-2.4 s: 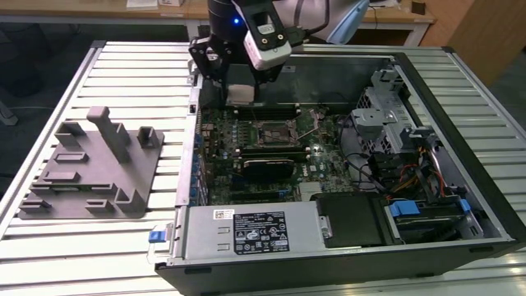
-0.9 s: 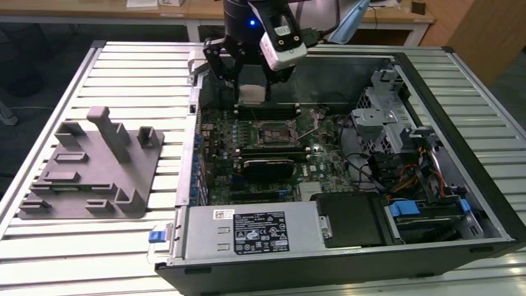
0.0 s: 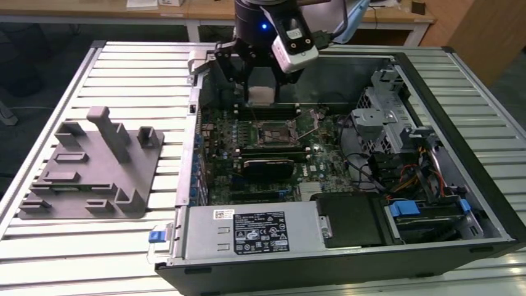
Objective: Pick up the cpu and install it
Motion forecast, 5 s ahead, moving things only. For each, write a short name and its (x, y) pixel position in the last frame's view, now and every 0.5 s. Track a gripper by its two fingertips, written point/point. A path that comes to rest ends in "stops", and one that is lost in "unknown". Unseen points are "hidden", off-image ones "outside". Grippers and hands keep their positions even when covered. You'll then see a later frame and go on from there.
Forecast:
square silver CPU: (261, 96) (265, 97) (268, 99) (270, 101) (272, 103) (274, 106) (276, 108) (278, 109) stops
gripper: (274, 99)/(248, 98) (278, 99)/(252, 99) (280, 101)/(255, 101) (281, 103)/(257, 103) (283, 105)/(259, 106) (285, 107)/(261, 108) (287, 109)/(263, 109) (289, 111)/(266, 111) (292, 112)/(268, 112) stops

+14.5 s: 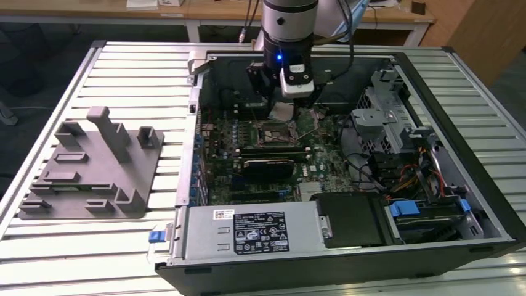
gripper: (294, 117)/(273, 111) (293, 119)/(273, 111) (293, 120)/(274, 111) (292, 121)/(274, 111) (292, 122)/(275, 111) (291, 124)/(276, 112) (290, 125)/(276, 112) (289, 126)/(277, 112) (288, 127)/(278, 113) stops

